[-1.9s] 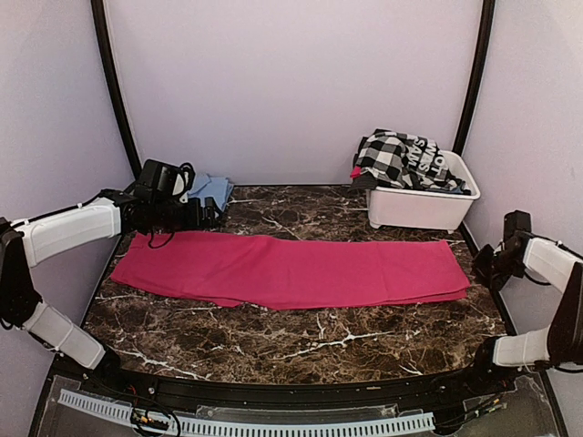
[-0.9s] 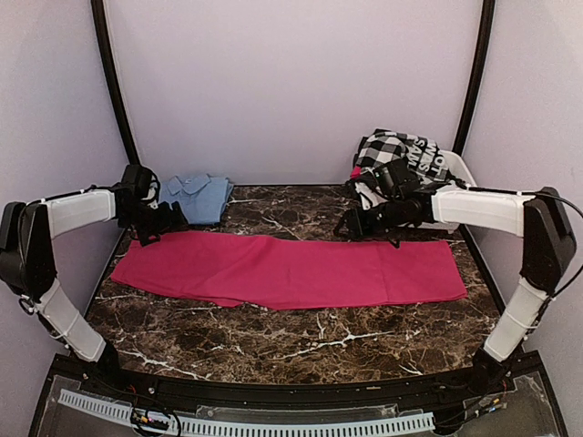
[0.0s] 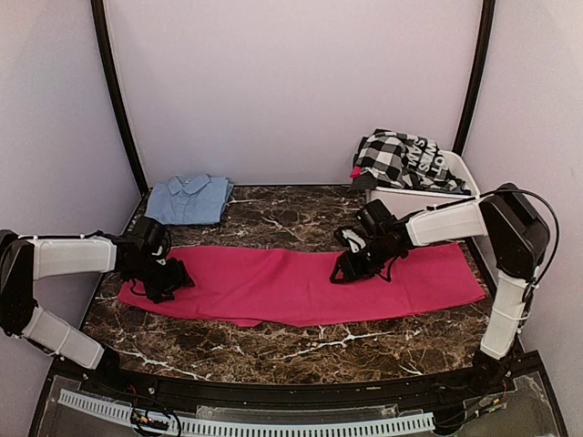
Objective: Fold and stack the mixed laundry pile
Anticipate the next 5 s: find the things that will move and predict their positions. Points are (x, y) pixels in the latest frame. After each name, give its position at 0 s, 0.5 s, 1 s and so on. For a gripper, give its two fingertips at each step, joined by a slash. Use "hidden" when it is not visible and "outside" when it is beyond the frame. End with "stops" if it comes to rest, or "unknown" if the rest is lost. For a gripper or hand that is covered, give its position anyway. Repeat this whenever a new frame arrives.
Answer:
robot's left gripper: (173, 295)/(192, 283) (144, 240)/(163, 223) (140, 254)/(153, 240) (138, 259)/(151, 246) (139, 259)/(150, 248) (147, 258)/(148, 256) (142, 248)/(142, 248) (139, 243)/(139, 243) (141, 244)/(142, 244) (160, 233)/(179, 222) (210, 275)/(223, 275)
robot's right gripper: (332, 280)/(344, 279) (304, 233)/(315, 229) (270, 253)/(279, 246) (267, 257)/(275, 250) (272, 260)/(273, 259) (272, 260)/(273, 260) (273, 261)/(273, 261) (274, 252)/(274, 251) (272, 247)/(273, 247) (282, 252)/(293, 244) (267, 301)/(274, 293)

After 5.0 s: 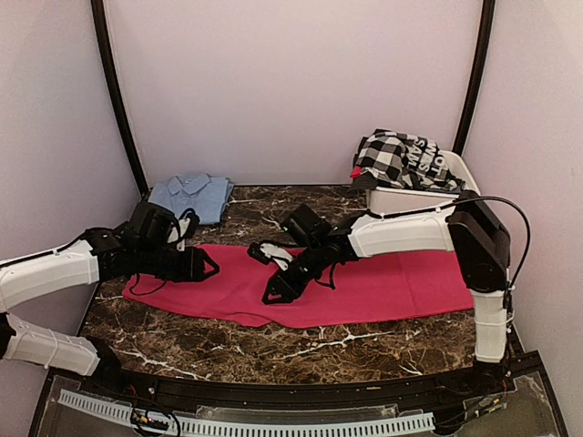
robot's left gripper: (205, 270)/(218, 269) (246, 325)/(257, 338) (253, 323)/(258, 337) (244, 309)/(248, 322) (242, 303)/(245, 318) (248, 316)/(250, 327) (247, 315)/(249, 326) (248, 315)/(249, 326) (250, 317)/(250, 318) (244, 318)/(244, 320) (210, 248)/(228, 257)
robot's right gripper: (265, 301)/(271, 292) (283, 292)/(290, 288) (286, 289)/(292, 285) (286, 289)/(292, 285) (287, 289)/(292, 285) (287, 289)/(292, 285) (287, 289)/(292, 285) (287, 289)/(292, 285) (287, 288)/(293, 285) (288, 286)/(293, 283) (287, 276)/(296, 271)

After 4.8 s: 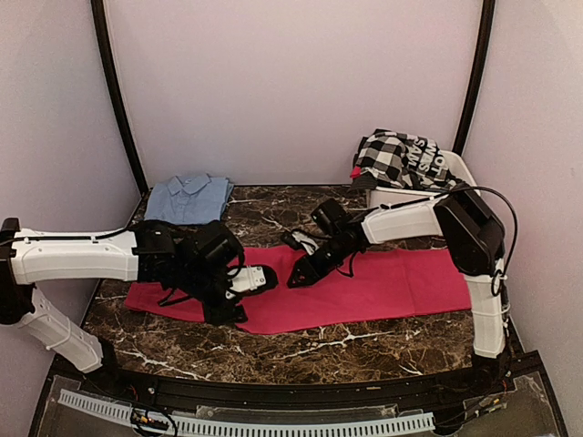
pink trousers: (301, 286) (299, 286) (297, 285) (290, 281) (290, 280) (274, 278) (268, 277) (268, 277) (267, 277) (284, 274) (308, 271)
robot's left gripper: (240, 299)/(245, 320) (174, 260)/(191, 254) (153, 273)/(159, 266) (155, 250)/(169, 241) (224, 271)/(239, 270) (188, 265)/(200, 258) (187, 264)/(200, 257) (188, 264)/(201, 258) (190, 260)/(203, 254) (184, 252)/(199, 244) (180, 249)/(199, 240)
robot's right gripper: (289, 285)/(296, 281) (275, 281)/(284, 275) (275, 295)/(284, 290) (317, 278)/(327, 275) (379, 259)/(391, 263) (427, 251)/(439, 260) (438, 269)/(449, 278) (433, 275)/(443, 281) (429, 276)/(430, 277) (468, 242)/(468, 243) (417, 218)/(417, 219)

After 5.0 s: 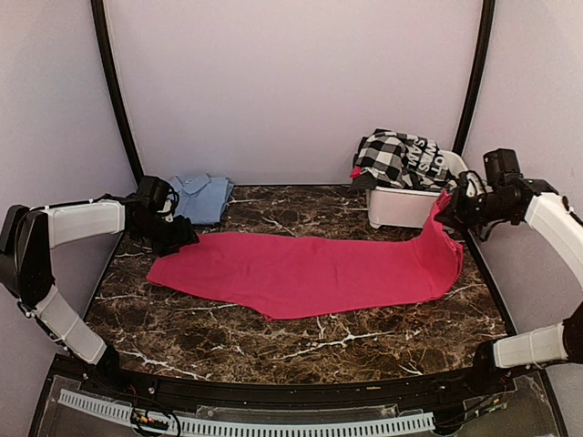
pink trousers: (308, 271) (304, 275) (300, 278) (330, 280) (334, 279) (324, 278) (316, 278) (314, 278) stops
robot's left gripper: (180, 249)/(199, 241) (179, 249)/(198, 240) (179, 251)/(198, 242) (180, 255)/(198, 246) (209, 266)/(220, 259) (217, 269)/(223, 266) (219, 268)/(223, 266) (219, 269)/(223, 266) (220, 268)/(223, 266) (199, 265)/(210, 258) (216, 240)/(228, 234)
robot's right gripper: (435, 218)/(436, 218) (306, 231)/(307, 231) (310, 271)/(311, 271) (369, 272)/(370, 272) (347, 233)/(348, 234) (286, 230)/(287, 231) (253, 232)/(254, 233) (244, 234)/(245, 235) (237, 247)/(238, 247) (219, 244)/(230, 254) (244, 224)/(255, 233)

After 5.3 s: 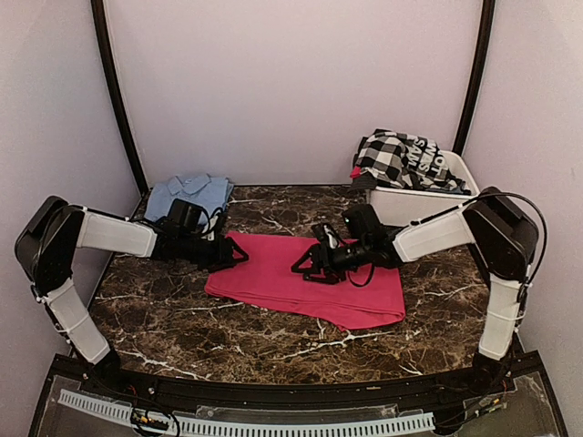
pink trousers: (310, 278) (310, 278) (310, 278) (307, 278) (294, 278) (271, 273) (266, 271) (269, 271) (273, 273) (278, 277) (282, 280)
robot's left gripper: (236, 263)/(247, 258) (212, 270)/(223, 263) (196, 263)/(210, 253) (218, 273)/(225, 266) (214, 263)/(217, 261) (186, 245)/(190, 244) (195, 237)/(199, 236) (207, 233)/(212, 232) (241, 227)/(245, 226) (286, 245)/(290, 244) (308, 262)/(312, 261)
robot's right gripper: (292, 269)/(303, 277) (319, 292)/(327, 299) (318, 250)/(327, 255) (292, 265)/(301, 269) (275, 276)/(284, 278) (283, 250)/(294, 254) (346, 280)/(358, 284) (338, 278)/(343, 280) (324, 284)/(325, 284) (316, 284)/(317, 284) (314, 284)/(315, 285)

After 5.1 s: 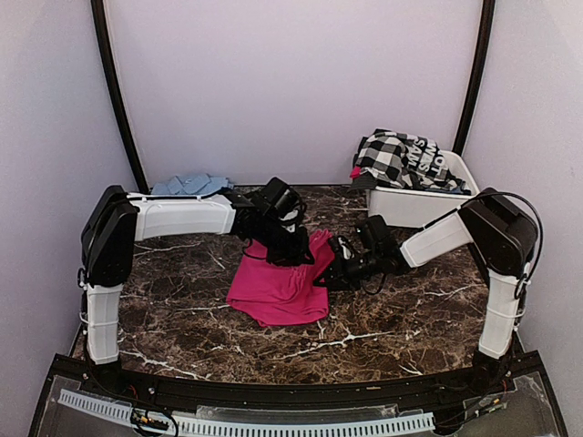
pink trousers: (282, 280) (284, 279) (284, 279) (286, 279) (290, 279) (290, 278) (292, 277) (297, 274) stops
robot's left gripper: (309, 264)/(313, 263) (310, 260)/(326, 254) (256, 241)/(270, 233) (265, 267)/(278, 263) (262, 282)/(283, 279) (254, 233)/(276, 228) (260, 249)/(276, 247) (249, 301)/(266, 298) (200, 271)/(223, 252) (201, 279)/(223, 257) (203, 282)/(224, 260)
robot's right gripper: (314, 284)/(315, 285) (332, 279)/(339, 283) (328, 251)/(335, 256) (315, 272)/(321, 275) (316, 264)/(320, 266) (311, 257)/(318, 257) (304, 287)/(310, 287) (315, 258)/(319, 257) (286, 256)/(294, 249) (247, 309)/(253, 300) (244, 312)/(249, 304)

